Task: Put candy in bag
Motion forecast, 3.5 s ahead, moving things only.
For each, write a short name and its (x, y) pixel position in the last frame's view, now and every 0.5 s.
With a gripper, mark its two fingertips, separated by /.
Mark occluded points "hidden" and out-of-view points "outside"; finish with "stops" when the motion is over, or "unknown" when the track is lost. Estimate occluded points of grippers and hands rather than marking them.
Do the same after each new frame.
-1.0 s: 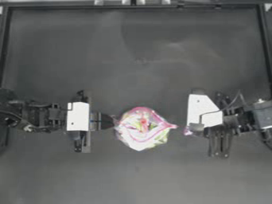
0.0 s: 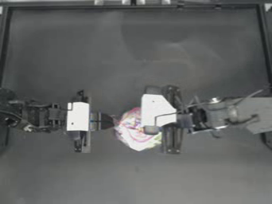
purple wrapped candy: hidden hidden hidden (134, 130) (135, 129) (136, 126) (136, 125) (133, 124)
right gripper: (145, 121)/(145, 126) (141, 120)/(141, 129) (137, 120)/(137, 133) (135, 113)/(135, 133) (136, 100)/(135, 130) (141, 95)/(138, 126) (142, 94)/(140, 124) (143, 94)/(141, 124)

